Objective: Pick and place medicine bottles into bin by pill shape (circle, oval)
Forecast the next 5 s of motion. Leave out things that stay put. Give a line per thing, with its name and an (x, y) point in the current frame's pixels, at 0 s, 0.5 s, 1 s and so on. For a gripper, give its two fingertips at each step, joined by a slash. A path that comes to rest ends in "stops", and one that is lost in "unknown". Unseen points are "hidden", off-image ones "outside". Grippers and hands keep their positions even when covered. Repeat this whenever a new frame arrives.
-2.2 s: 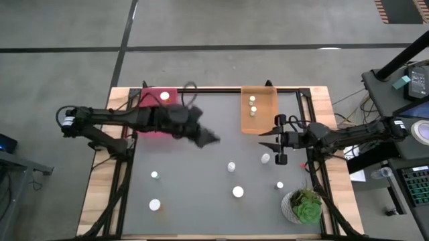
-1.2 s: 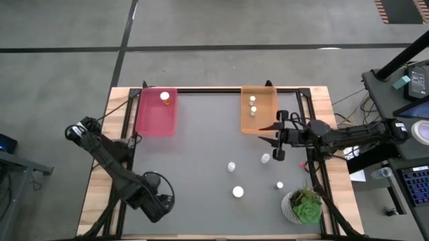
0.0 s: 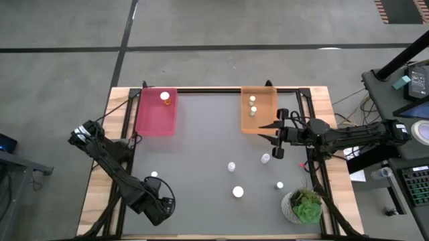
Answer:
amber pill bottle with white cap: hidden hidden hidden hidden hidden (185, 117) (174, 110) (156, 99) (152, 105) (152, 110) (152, 113)
robot's left gripper: (146, 204)/(161, 208) (147, 203)/(162, 207) (150, 205)/(160, 208) (162, 206)/(170, 210) (201, 172)/(206, 179) (184, 125)/(189, 131) (168, 102)/(174, 107) (151, 93)/(158, 97) (148, 102)/(155, 106) (148, 107)/(155, 111) (149, 109)/(156, 112)

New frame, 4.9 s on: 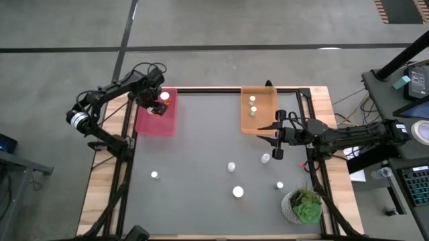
robot's left gripper: (149, 108)/(156, 112) (148, 112)/(154, 115) (148, 112)/(154, 115) (147, 111)/(155, 116) (151, 99)/(158, 104) (180, 95)/(185, 104) (190, 105)/(193, 115) (192, 105)/(195, 115) stops
robot's right gripper: (257, 135)/(257, 129) (257, 135)/(257, 129) (257, 135)/(257, 129) (256, 135)/(257, 130) (256, 135)/(257, 129) (257, 134)/(257, 129) (254, 135)/(254, 131) (256, 149)/(258, 146) (268, 156)/(272, 153) (261, 160)/(270, 154) (263, 161)/(270, 156)

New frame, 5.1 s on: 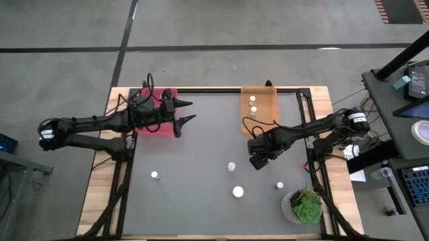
white medicine bottle: (265, 159) hidden (238, 149) (230, 149) (236, 157) (232, 138) (228, 120) (232, 123) (231, 130) (220, 136) (237, 121)
robot's right gripper: (263, 161)/(269, 157) (263, 160)/(267, 157) (240, 152)/(242, 148) (235, 151)/(232, 145) (243, 159)/(237, 152) (230, 137)/(227, 132) (229, 118)/(228, 116) (243, 131)/(237, 126) (243, 131)/(237, 126) (226, 140)/(224, 135) (236, 122)/(240, 118)

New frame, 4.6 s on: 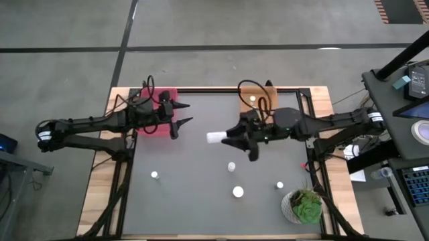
white medicine bottle: (217, 137) (242, 117) (266, 104) (266, 98) stops
robot's left gripper: (190, 106)/(192, 117) (191, 106)/(193, 117) (191, 106)/(193, 117) (191, 106)/(193, 117) (191, 106)/(193, 117) (191, 106)/(193, 117) (191, 106)/(193, 117) (191, 106)/(193, 117) (191, 105)/(194, 116) (191, 106)/(194, 116) (193, 116)/(195, 125)
robot's right gripper: (223, 139)/(222, 134) (242, 119)/(246, 116) (266, 104)/(271, 102) (265, 98)/(270, 95) (262, 99)/(266, 97) (262, 100)/(266, 98) (261, 101)/(267, 97) (261, 97)/(267, 93) (261, 96)/(268, 92) (249, 122)/(253, 116) (252, 143)/(251, 133)

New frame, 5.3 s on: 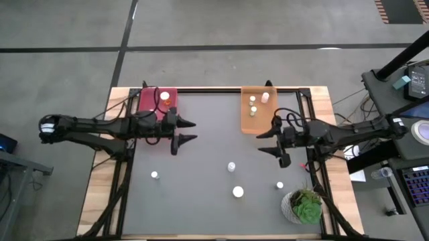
small clear vial with white cap: (156, 175) (156, 175) (156, 175) (156, 175) hidden hidden hidden hidden hidden hidden (226, 139)
robot's left gripper: (196, 125)/(197, 135) (214, 133)/(215, 144) (207, 155)/(207, 166) (170, 176)/(172, 187) (154, 175)/(156, 185) (153, 171)/(155, 181) (154, 172)/(155, 180) (155, 174)/(156, 179) (172, 170)/(173, 174) (200, 154)/(200, 159) (224, 134)/(224, 139)
robot's right gripper: (258, 148)/(256, 138) (264, 152)/(262, 141) (264, 152)/(262, 141) (264, 152)/(261, 141) (264, 152)/(261, 141) (264, 152)/(261, 141) (264, 153)/(261, 142) (264, 152)/(261, 141) (264, 152)/(261, 141) (271, 151)/(268, 140) (271, 151)/(268, 141)

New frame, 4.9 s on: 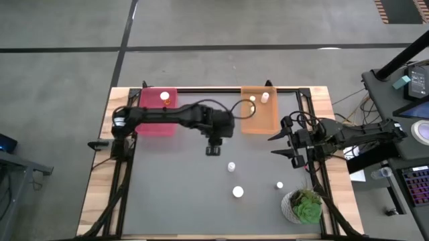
small clear vial with white cap: (224, 141) (245, 125) (255, 120) (257, 121) (258, 124) (260, 122) (261, 118) hidden hidden hidden (268, 113)
robot's left gripper: (222, 136)/(221, 141) (242, 121)/(242, 125) (251, 115)/(251, 120) (255, 119)/(254, 124) (256, 122)/(256, 127) (255, 120)/(254, 129) (240, 118)/(238, 129) (226, 119)/(225, 131) (219, 119)/(218, 131) stops
robot's right gripper: (271, 151)/(268, 141) (270, 150)/(268, 139) (266, 130)/(269, 121) (260, 130)/(263, 121) (259, 129)/(261, 123) (259, 128)/(261, 124) (263, 115)/(266, 112) (266, 109)/(268, 106) stops

